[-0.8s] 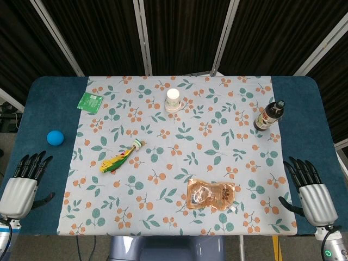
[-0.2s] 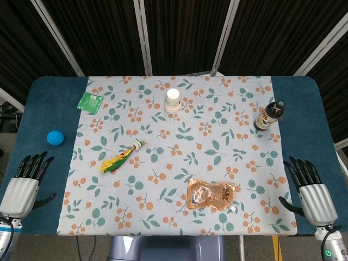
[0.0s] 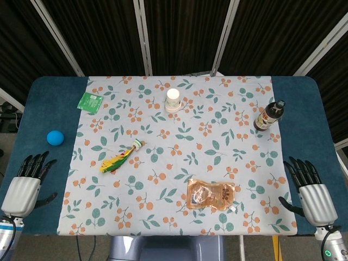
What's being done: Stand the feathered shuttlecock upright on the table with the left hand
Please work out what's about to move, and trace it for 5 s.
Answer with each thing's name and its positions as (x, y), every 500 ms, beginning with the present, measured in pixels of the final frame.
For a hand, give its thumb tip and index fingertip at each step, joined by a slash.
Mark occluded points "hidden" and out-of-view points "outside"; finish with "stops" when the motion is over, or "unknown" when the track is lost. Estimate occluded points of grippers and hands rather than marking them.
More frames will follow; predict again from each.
colorful feathered shuttlecock: (120, 158) (120, 158) (120, 158) (120, 158) (120, 158) (120, 157) (120, 157) (120, 157) (121, 156) (122, 154) (124, 151)
left hand: (57, 194)/(57, 160) (67, 178)/(66, 160) (84, 171)/(83, 159) (95, 172)/(93, 163) (98, 173)/(97, 165) (101, 171)/(100, 165) (102, 171)/(100, 164) (103, 173)/(101, 164) (103, 170)/(101, 163) (102, 166)/(101, 162) (103, 161)/(103, 157)

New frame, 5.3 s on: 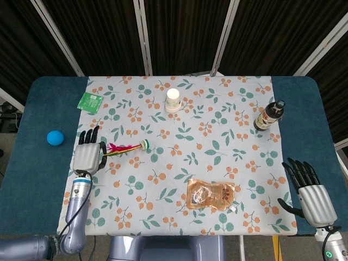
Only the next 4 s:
colorful feathered shuttlecock: (125, 148) (124, 146) (116, 151) (122, 151) (124, 154) (125, 156) (127, 158) (132, 156) (136, 158)
left hand: (104, 157)/(105, 153) (106, 149)/(106, 146) (108, 147)/(109, 144) (111, 148)/(111, 145) (114, 152)/(115, 149) (117, 154)/(117, 151) (118, 155)/(119, 152) (121, 159)/(125, 134) (87, 177)/(88, 140)

